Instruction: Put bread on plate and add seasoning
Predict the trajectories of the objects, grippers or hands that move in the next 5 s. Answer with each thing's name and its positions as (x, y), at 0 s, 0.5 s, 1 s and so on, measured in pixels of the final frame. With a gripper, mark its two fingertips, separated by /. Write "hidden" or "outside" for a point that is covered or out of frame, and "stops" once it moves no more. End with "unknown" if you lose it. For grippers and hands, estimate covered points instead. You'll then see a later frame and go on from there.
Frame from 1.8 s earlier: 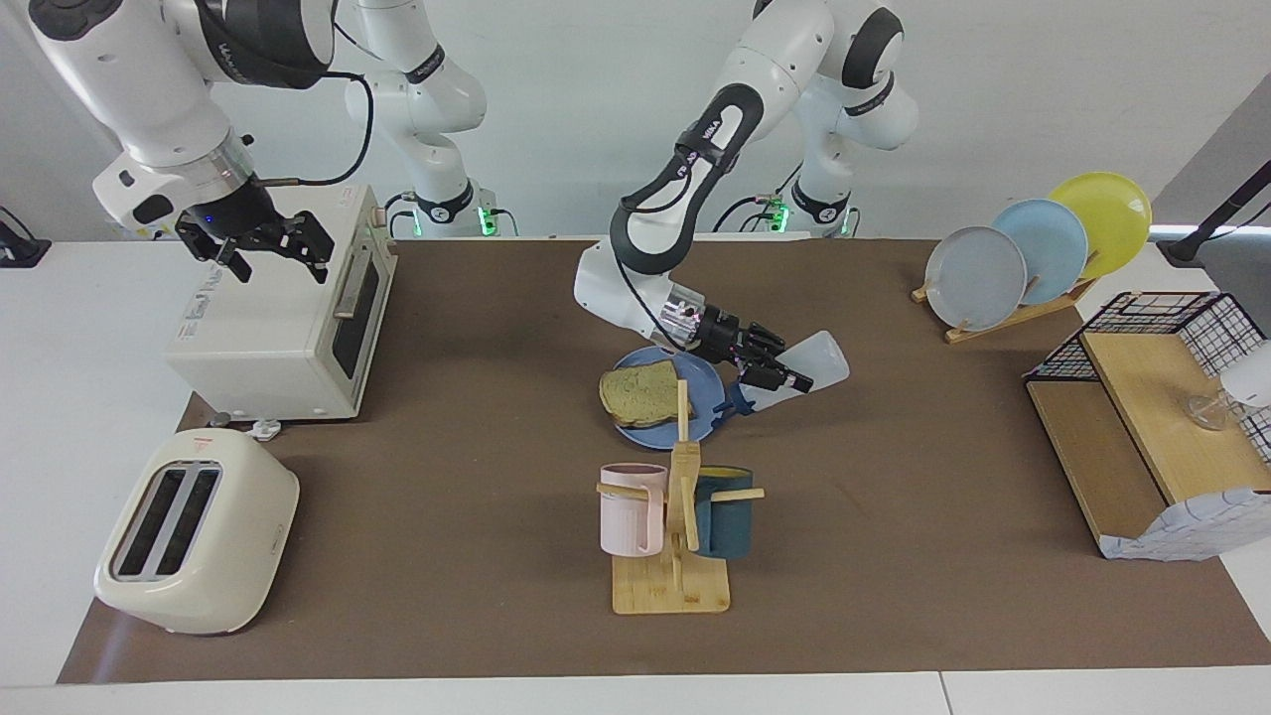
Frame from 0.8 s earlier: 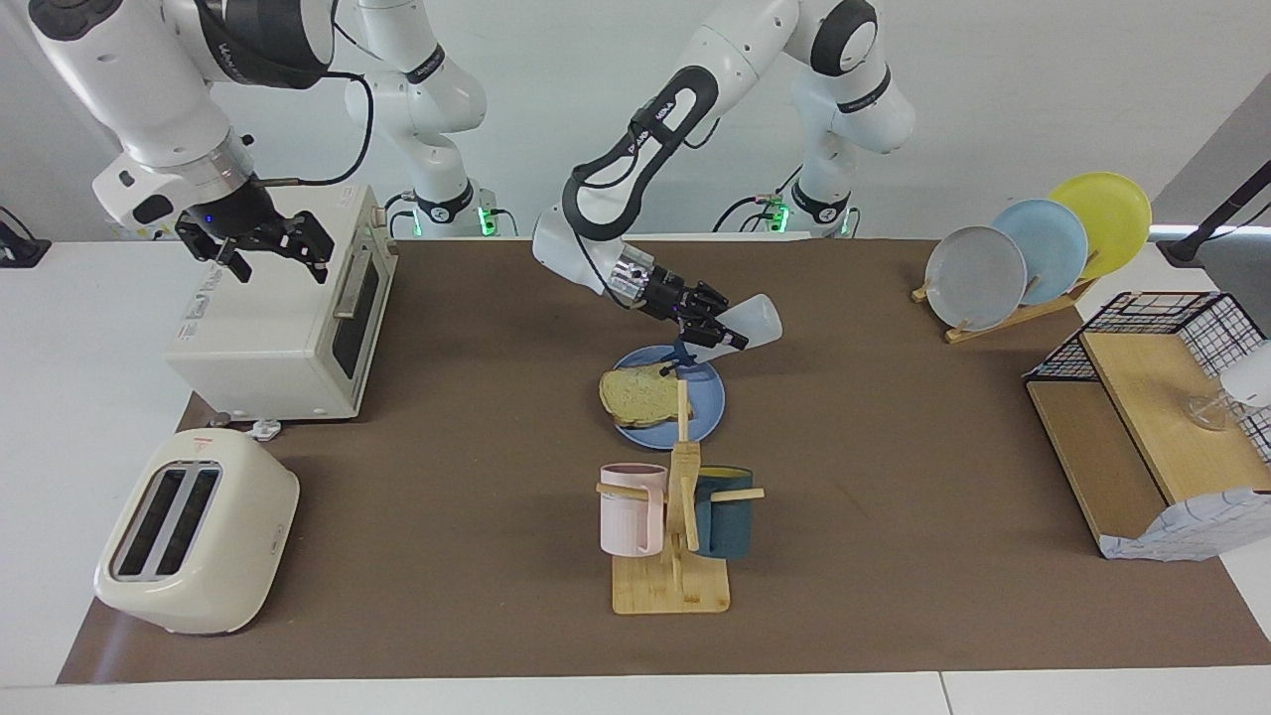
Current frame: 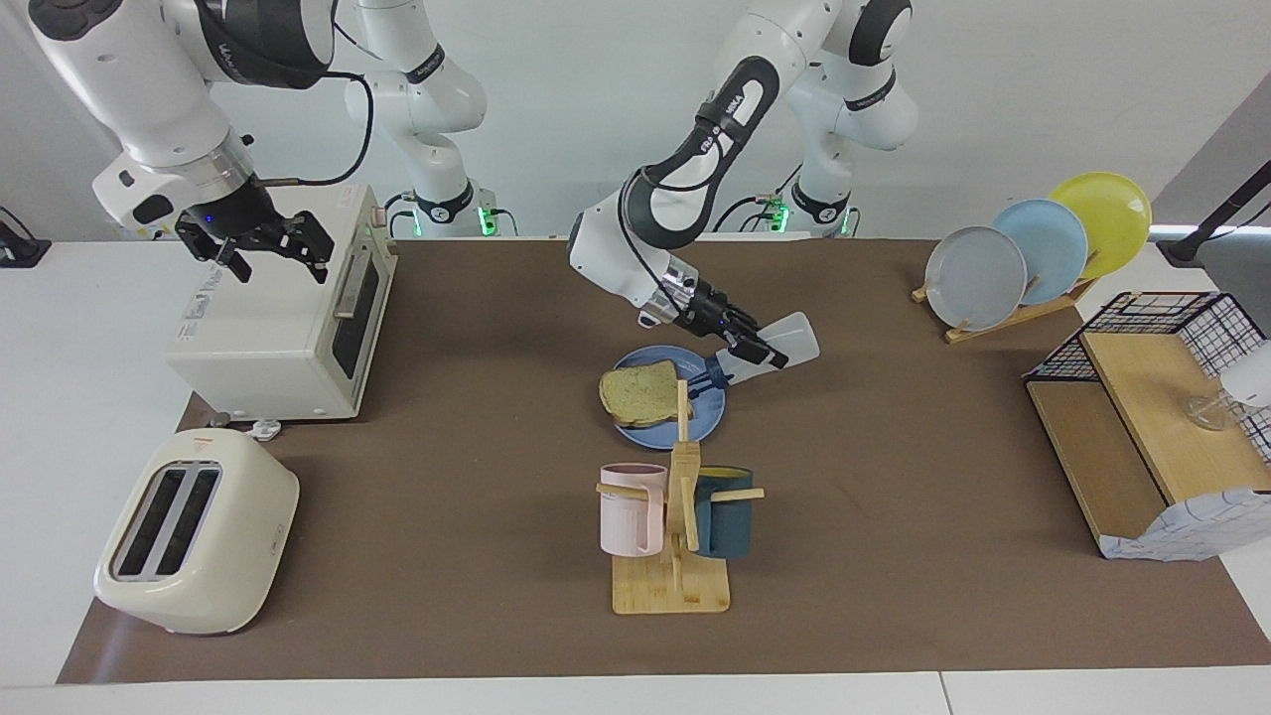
translucent seasoning bottle with blue cap: (769, 350) (819, 353) (855, 353) (863, 370) (851, 381) (845, 380) (843, 379) (845, 387) (838, 407) (836, 428) (839, 433)
robot's left gripper: (779, 351)/(785, 364) (826, 355)/(843, 367) (848, 357)/(874, 369) (848, 380)/(878, 391) (831, 398)/(862, 407) (820, 396)/(850, 401) (828, 394)/(857, 398) (828, 401)/(856, 405) (824, 419)/(851, 423) (822, 444)/(850, 448) (824, 448)/(850, 453)

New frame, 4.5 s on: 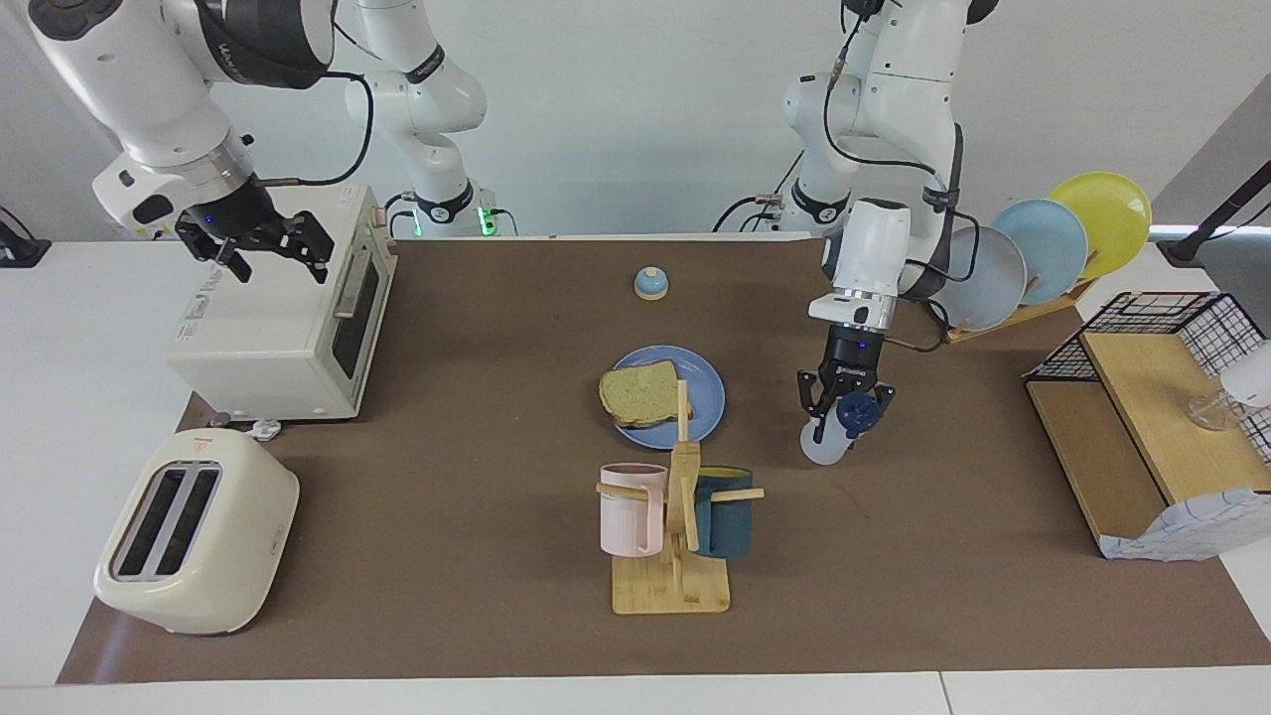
translucent seasoning bottle with blue cap: (836, 429) (839, 434) (840, 435) (845, 438) (848, 439) (849, 439) (854, 441) (861, 438) stops
robot's left gripper: (822, 444)/(849, 448) (825, 448)/(850, 453) (825, 449)/(852, 454) (824, 448)/(863, 455) (831, 450)/(861, 456) (835, 452)/(859, 456) (843, 456)/(868, 461) (836, 452)/(875, 461) (842, 449)/(887, 459) (836, 442)/(893, 455) (842, 429)/(899, 440)

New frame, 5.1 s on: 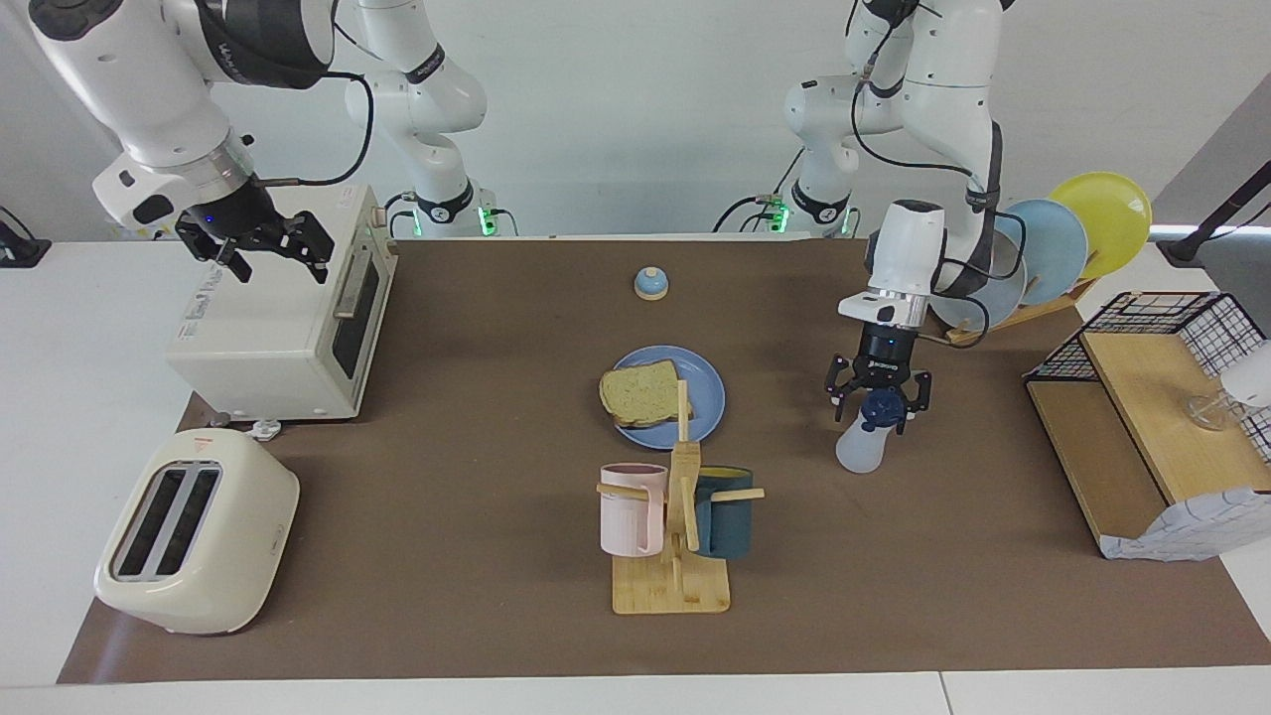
robot's left gripper: (843, 423)/(899, 434) (829, 392)/(885, 403) (739, 353)/(791, 371) (743, 329)/(800, 339) (750, 292)/(814, 293) (800, 286)/(868, 286) (896, 298)/(967, 295) (919, 287)/(987, 281) (916, 250)/(980, 246) (914, 252)/(979, 249) (929, 245)/(997, 244)

